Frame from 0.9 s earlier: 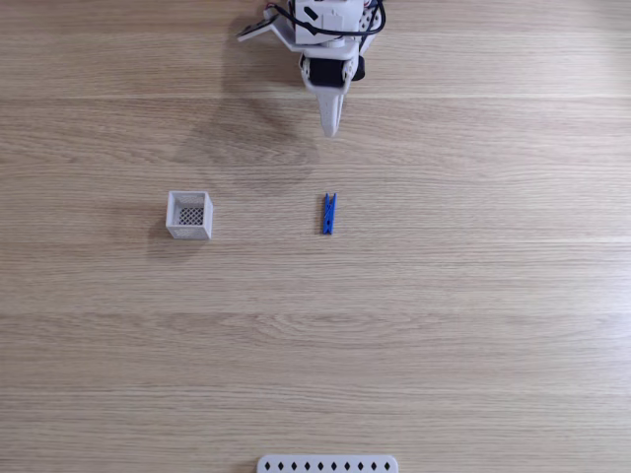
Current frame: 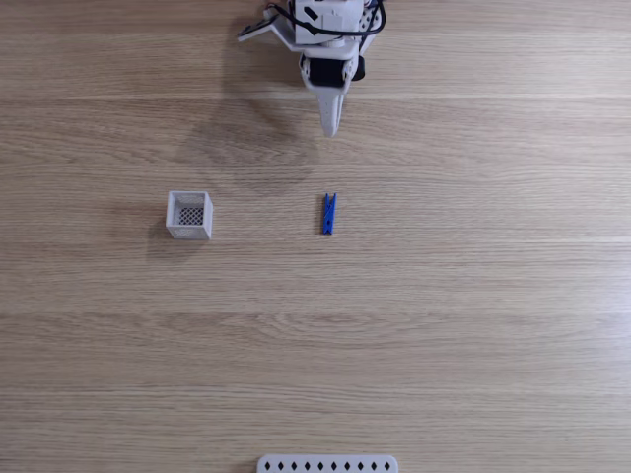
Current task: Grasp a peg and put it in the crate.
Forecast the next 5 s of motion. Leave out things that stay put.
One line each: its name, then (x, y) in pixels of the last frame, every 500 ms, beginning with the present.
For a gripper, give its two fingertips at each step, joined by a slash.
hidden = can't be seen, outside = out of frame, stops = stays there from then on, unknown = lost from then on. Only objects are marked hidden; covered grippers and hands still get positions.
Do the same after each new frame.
gripper: (334, 130)/(333, 130) (334, 130)/(334, 130) (334, 130)/(334, 130) (334, 130)/(334, 130) (334, 130)/(334, 130) (334, 130)/(334, 130) (334, 130)/(334, 130) (334, 122)/(334, 122) (329, 169)/(330, 169) (330, 201)/(333, 201) (329, 209)/(356, 207)

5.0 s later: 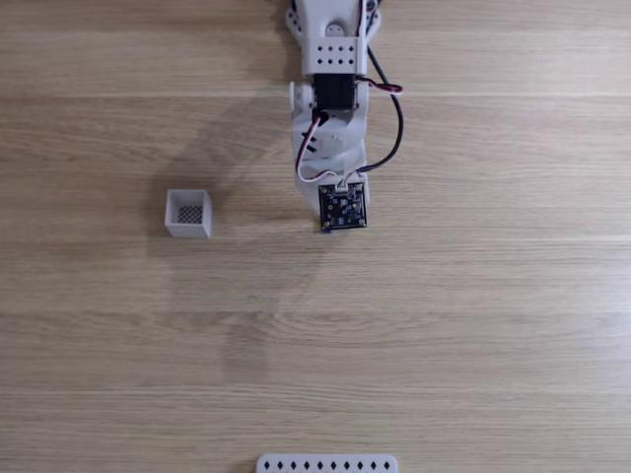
blue clothes peg: (329, 214) (329, 214) hidden (301, 213) (235, 209) (176, 218) (169, 221) (175, 214) (180, 217) stops
gripper: (329, 209)/(356, 207) (328, 205)/(349, 204) (321, 203)/(337, 202) (321, 200)/(326, 200) (231, 196)/(237, 198) (185, 218)/(190, 220) (170, 210)/(174, 212) (182, 199)/(187, 201) (189, 203)/(206, 213) (285, 186)/(285, 186) (337, 129)/(337, 129)

